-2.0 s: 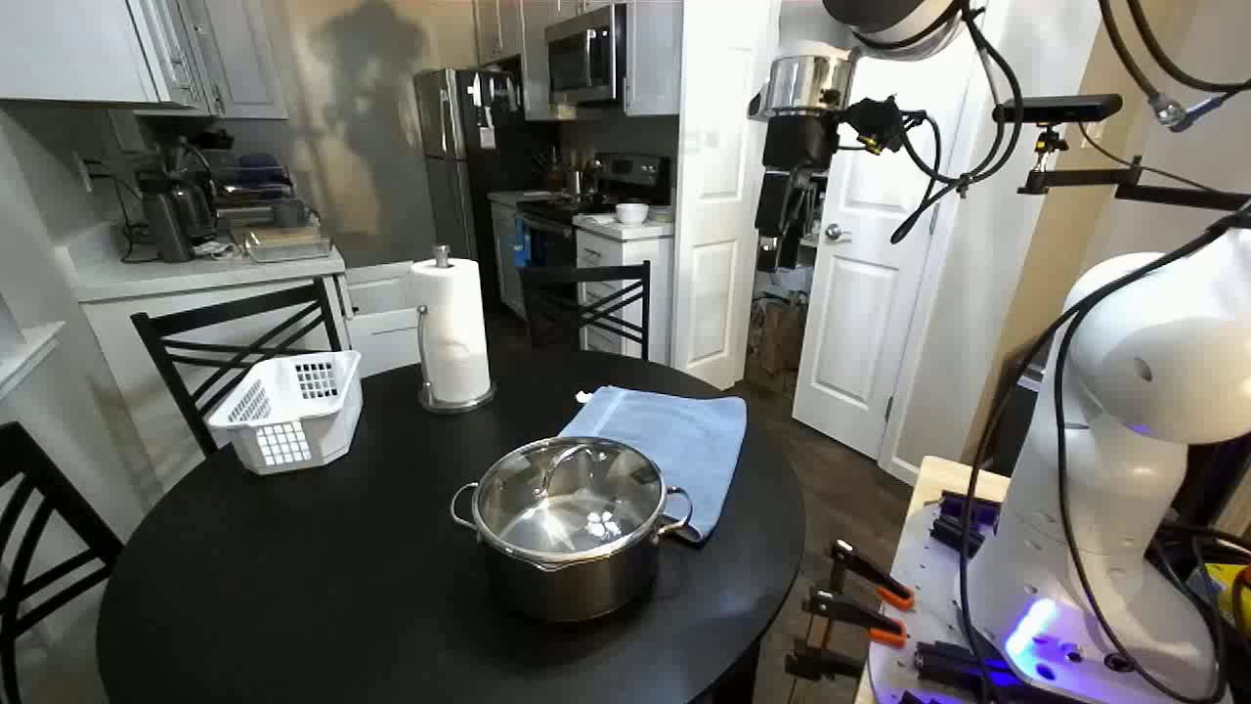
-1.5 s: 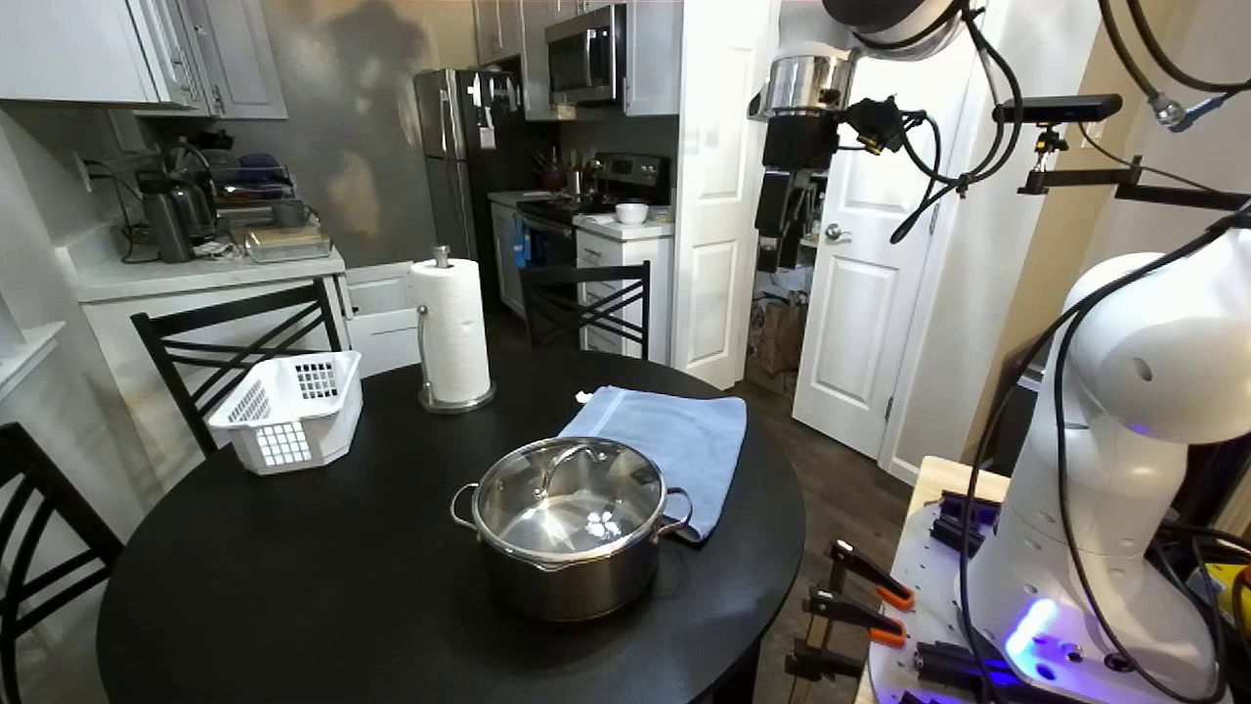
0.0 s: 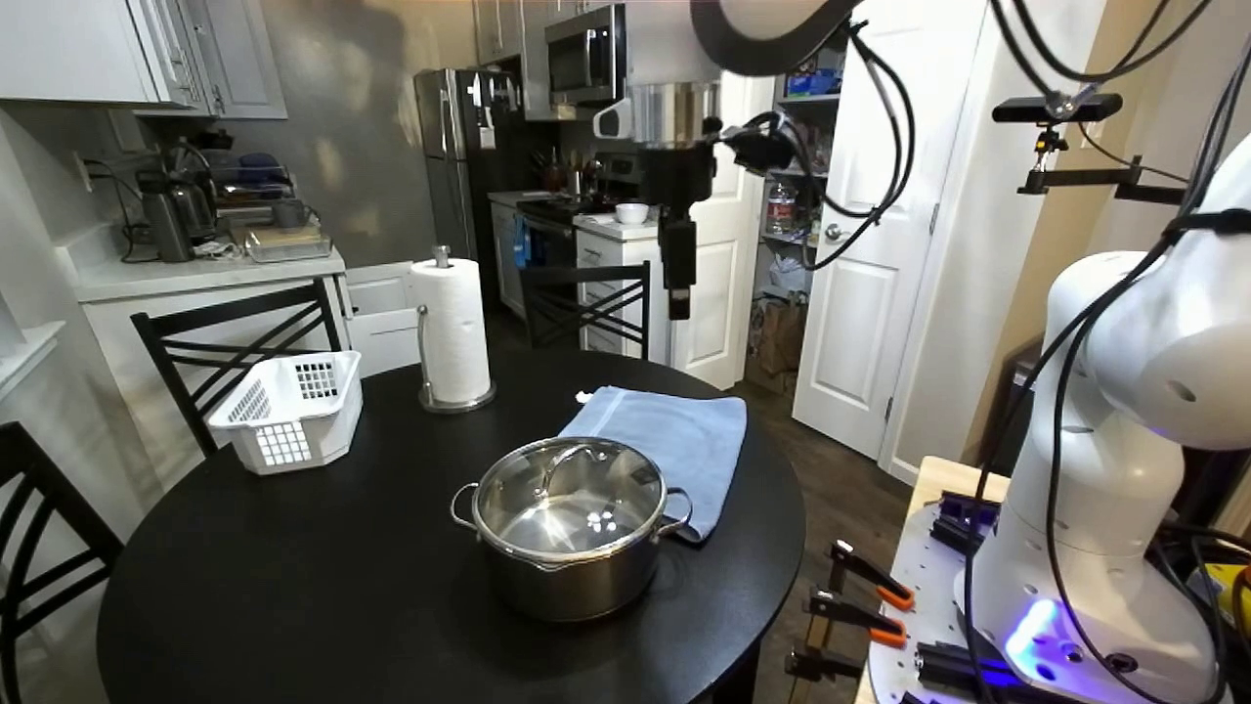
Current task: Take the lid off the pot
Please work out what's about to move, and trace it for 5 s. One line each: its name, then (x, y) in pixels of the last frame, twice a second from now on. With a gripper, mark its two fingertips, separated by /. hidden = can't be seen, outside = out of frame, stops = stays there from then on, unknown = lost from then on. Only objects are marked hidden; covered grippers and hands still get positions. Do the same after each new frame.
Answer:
gripper: (673, 289)/(678, 318) (605, 335)/(619, 364) (613, 321)/(647, 344) (613, 324)/(648, 346) (590, 337)/(632, 360) (561, 376)/(607, 397) (548, 422)/(600, 434) (561, 427)/(611, 440) (581, 424)/(621, 447) (572, 434)/(611, 458) (571, 450)/(608, 471)

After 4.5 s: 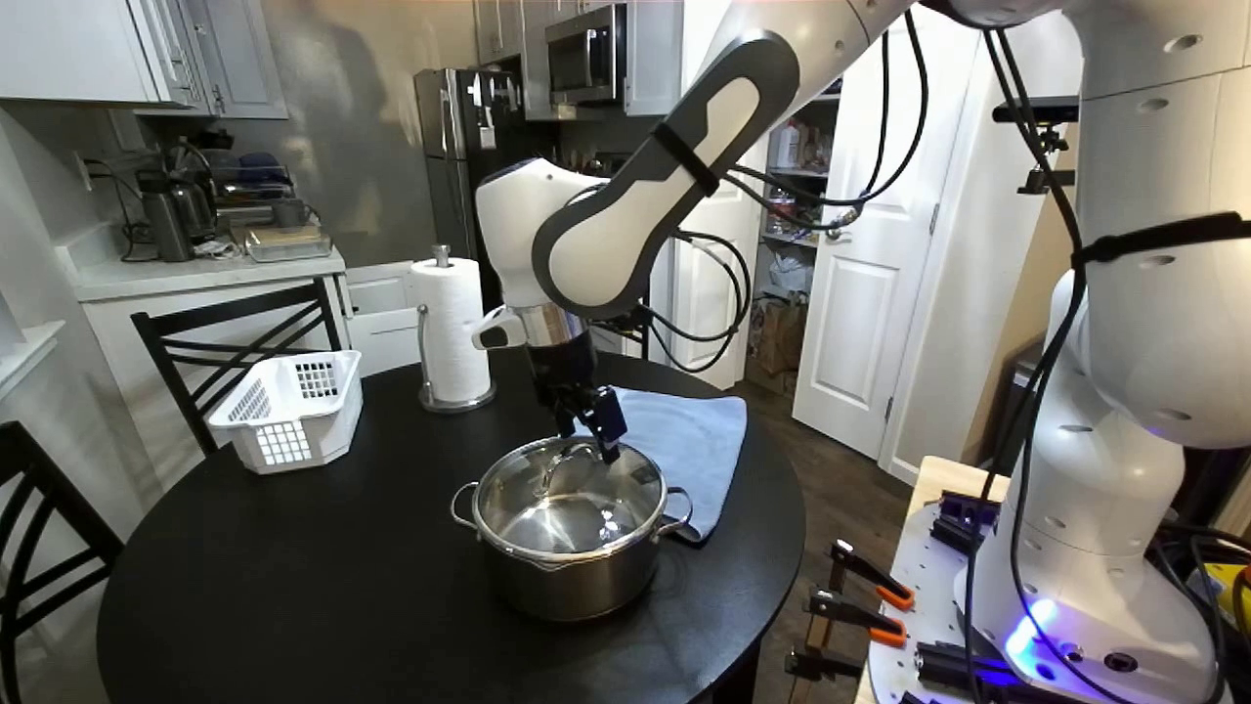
glass pot lid: (569, 497) (572, 500) (575, 503) (580, 508) (579, 501) (580, 451) (616, 391) (641, 370) (649, 391) (658, 412) (660, 428)
gripper: (571, 435)/(610, 458) (572, 451)/(607, 472) (579, 462)/(596, 473) (583, 467)/(590, 471) (582, 462)/(589, 466) (585, 412)/(591, 417) (626, 351)/(631, 355) (645, 344)/(647, 348) (661, 385)/(662, 388) (679, 389)/(678, 391) (661, 405)/(660, 408)

